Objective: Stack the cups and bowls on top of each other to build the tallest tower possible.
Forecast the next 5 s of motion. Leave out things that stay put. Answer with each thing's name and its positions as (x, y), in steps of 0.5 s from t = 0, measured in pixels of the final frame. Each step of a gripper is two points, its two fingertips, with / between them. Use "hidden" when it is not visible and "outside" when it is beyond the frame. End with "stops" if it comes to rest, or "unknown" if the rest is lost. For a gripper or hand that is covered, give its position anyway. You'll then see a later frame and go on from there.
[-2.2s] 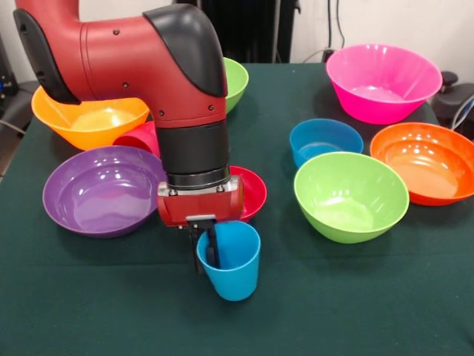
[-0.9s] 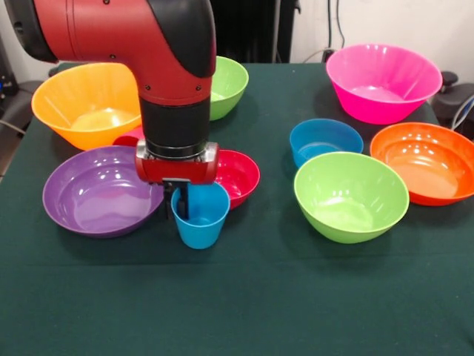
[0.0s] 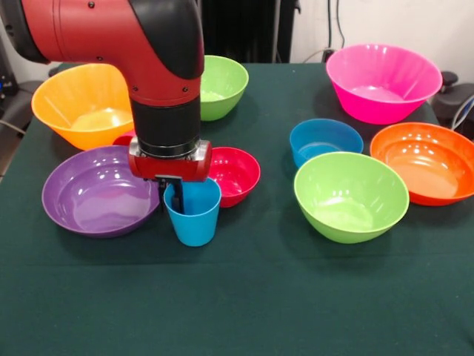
blue plastic cup: (193, 211) (193, 211) (203, 206) (224, 192) (243, 177) (244, 175) (240, 180) (242, 193) (250, 216) (254, 235) (250, 247)
small red bowl: (225, 177) (225, 177) (230, 172) (236, 158) (240, 145) (239, 141) stops
robot gripper: (164, 214)/(178, 214) (166, 214)/(179, 214) (178, 207)/(191, 207) (199, 191)/(212, 191) (216, 177)/(229, 177) (215, 181)/(228, 181) (212, 194)/(225, 193) (213, 208)/(227, 206) (220, 229)/(234, 228) (223, 250)/(237, 248) (219, 262)/(233, 260)

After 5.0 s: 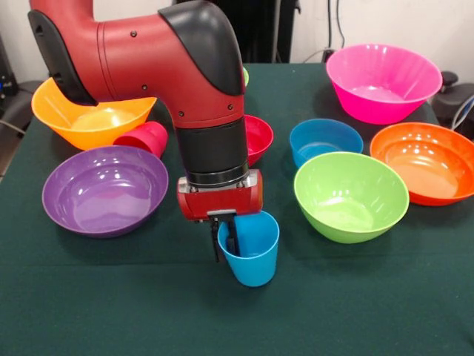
blue plastic cup: (250, 247) (236, 249) (223, 250) (223, 250) (222, 245) (221, 238) (221, 237) (224, 238) (240, 240) (293, 251) (304, 258)
robot gripper: (219, 262)/(233, 260) (206, 264)/(220, 262) (193, 264)/(208, 262) (193, 264)/(207, 262) (188, 265)/(215, 262) (179, 265)/(225, 260) (177, 264)/(224, 260) (182, 264)/(228, 259) (205, 263)/(251, 258) (250, 254)/(294, 248) (253, 252)/(299, 248)

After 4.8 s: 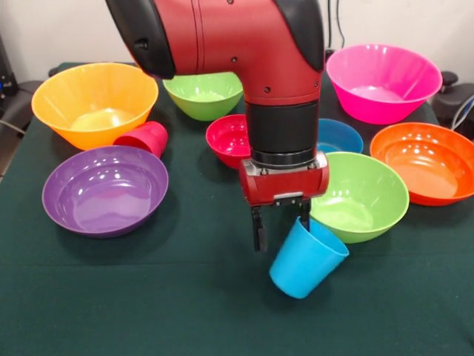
blue plastic cup: (308, 258) (298, 257) (278, 268) (284, 275) (294, 277) (308, 272) (314, 274) (333, 286) (355, 293) (358, 295) (353, 309)
robot gripper: (260, 251)/(305, 246) (243, 255)/(289, 251) (216, 263)/(262, 260) (211, 267)/(257, 265) (216, 273)/(262, 271) (236, 280)/(281, 277) (249, 283)/(294, 279) (276, 283)/(320, 278) (313, 277)/(356, 272) (320, 269)/(357, 264) (321, 270)/(332, 268)

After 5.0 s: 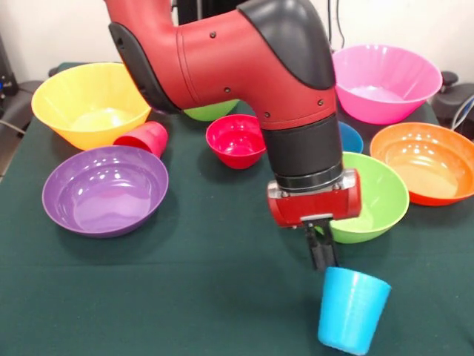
blue plastic cup: (353, 309) (347, 312) (344, 313) (334, 307) (319, 291) (298, 283) (271, 286) (250, 290) (241, 292) (246, 291) (251, 290)
robot gripper: (321, 270)/(332, 268) (307, 276)/(319, 274) (303, 280)/(315, 278) (300, 269)/(312, 266) (283, 253)/(295, 252) (260, 238)/(272, 237) (240, 228)/(251, 226) (217, 239)/(228, 237) (217, 251)/(229, 248) (236, 254)/(251, 251) (229, 256)/(266, 250)

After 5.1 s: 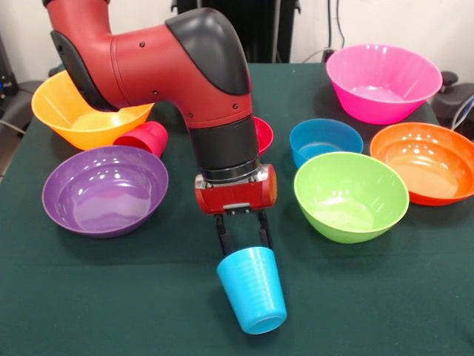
blue plastic cup: (253, 289) (258, 288) (262, 287) stops
light green bowl: (351, 197) (351, 197) (351, 197) (355, 195) (362, 191) (367, 188) stops
shallow orange bowl: (427, 164) (427, 164) (427, 164) (430, 162) (436, 158) (440, 156) stops
robot gripper: (228, 257)/(270, 250) (224, 248)/(267, 243) (235, 249)/(277, 243) (265, 253)/(305, 246) (289, 255)/(328, 248) (293, 251)/(330, 243) (290, 251)/(329, 243) (289, 251)/(328, 243) (279, 249)/(319, 242) (269, 248)/(311, 242) (258, 248)/(299, 243)

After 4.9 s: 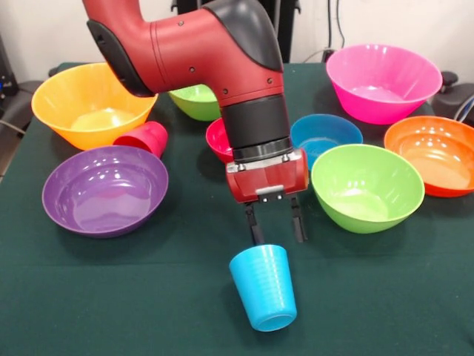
blue plastic cup: (264, 287) (264, 287) (264, 287) (264, 287) (264, 287) (264, 287) (264, 287) (262, 291) (263, 295) (261, 297) (249, 297)
robot gripper: (260, 247)/(301, 241) (250, 253)/(291, 249) (251, 255)/(291, 251) (253, 256)/(293, 251) (254, 259)/(295, 255) (255, 262)/(296, 258) (255, 264)/(297, 260) (265, 267)/(284, 264) (268, 271)/(282, 269) (275, 274)/(288, 272) (284, 270)/(296, 268)

